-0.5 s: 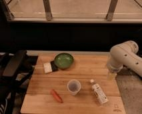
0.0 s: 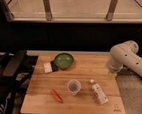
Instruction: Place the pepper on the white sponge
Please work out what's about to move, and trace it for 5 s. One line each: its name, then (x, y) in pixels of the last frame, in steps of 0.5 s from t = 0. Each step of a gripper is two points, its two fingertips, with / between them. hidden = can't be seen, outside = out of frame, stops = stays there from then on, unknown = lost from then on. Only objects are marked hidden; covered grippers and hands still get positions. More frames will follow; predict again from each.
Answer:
robot's right gripper: (109, 81)/(105, 67) (109, 81)/(105, 67) (109, 81)/(105, 67) (109, 81)/(105, 68) (100, 82)/(96, 69) (92, 84)/(87, 71) (86, 85)/(80, 73) (79, 88)/(73, 75) (74, 91)/(67, 78) (70, 93)/(64, 81) (70, 93)/(64, 81)

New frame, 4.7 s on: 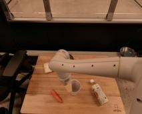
robot's right gripper: (70, 93)/(63, 82) (68, 92)/(62, 80) (55, 93)/(53, 79) (59, 93)/(55, 82) (57, 94)/(53, 83) (57, 96)/(53, 85) (58, 98)/(53, 84) (58, 101)/(57, 87) (57, 106)/(57, 90) (57, 104)/(57, 89) (57, 104)/(57, 89)

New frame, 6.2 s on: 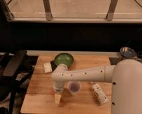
red pepper: (57, 96) (56, 93) (55, 90) (55, 87) (54, 84) (54, 82) (53, 79) (53, 76) (52, 73) (52, 71) (52, 69)
robot's right gripper: (57, 104)/(57, 89) (57, 100)/(57, 93) (57, 97)/(57, 96) (54, 100)/(54, 98) (56, 92)/(55, 90) (55, 87)/(55, 85) (55, 82)/(55, 80) (56, 76)/(56, 74) (55, 73)/(55, 71) (54, 70)/(54, 69) (55, 68)/(55, 67)

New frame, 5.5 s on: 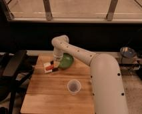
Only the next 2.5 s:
red pepper: (51, 67) (52, 66) (47, 64) (46, 63) (47, 64) (48, 65)
robot's right gripper: (55, 67)/(55, 66) (56, 67)/(56, 65) (51, 64)/(51, 62) (50, 65)/(49, 60) (52, 70)/(50, 59) (52, 70)/(50, 59)

